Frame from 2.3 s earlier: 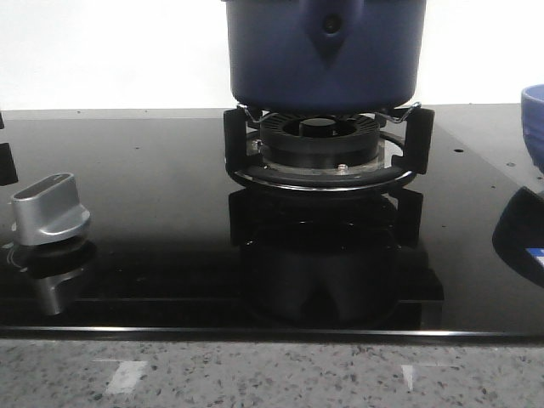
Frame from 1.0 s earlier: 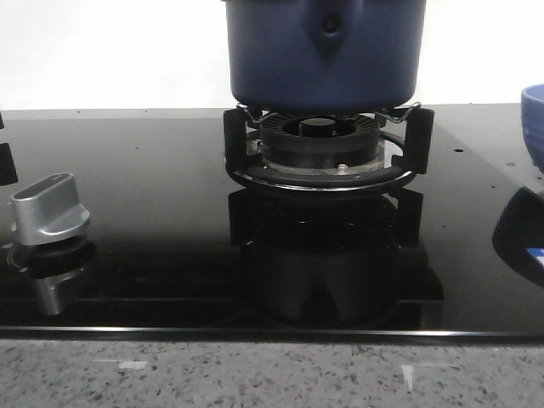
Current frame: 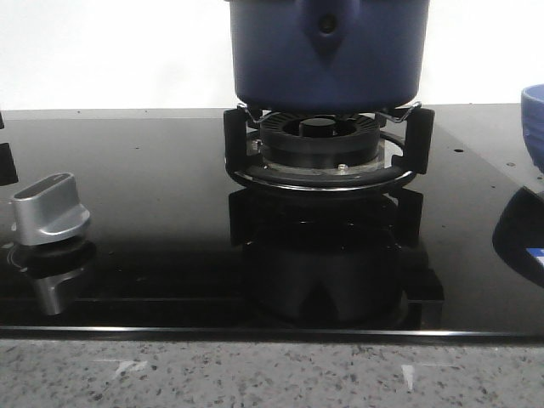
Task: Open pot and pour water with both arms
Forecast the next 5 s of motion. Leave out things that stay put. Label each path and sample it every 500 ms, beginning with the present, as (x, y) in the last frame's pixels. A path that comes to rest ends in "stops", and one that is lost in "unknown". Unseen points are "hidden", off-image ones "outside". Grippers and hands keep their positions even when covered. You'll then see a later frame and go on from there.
blue bowl: (536, 127) (536, 127) (536, 127) (536, 127) (536, 127) (536, 127) (536, 127) (536, 127) (533, 93) hidden hidden

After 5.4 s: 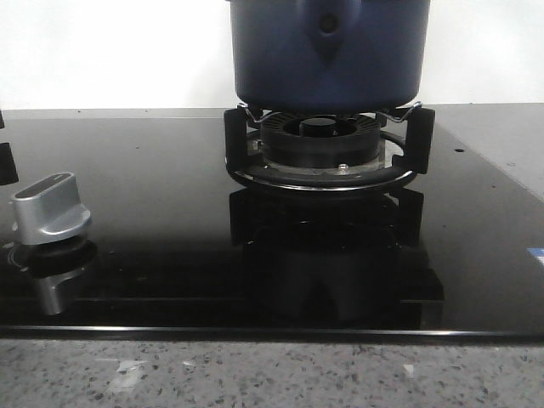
blue bowl: hidden hidden hidden hidden hidden hidden hidden (538, 105) (540, 129) hidden hidden

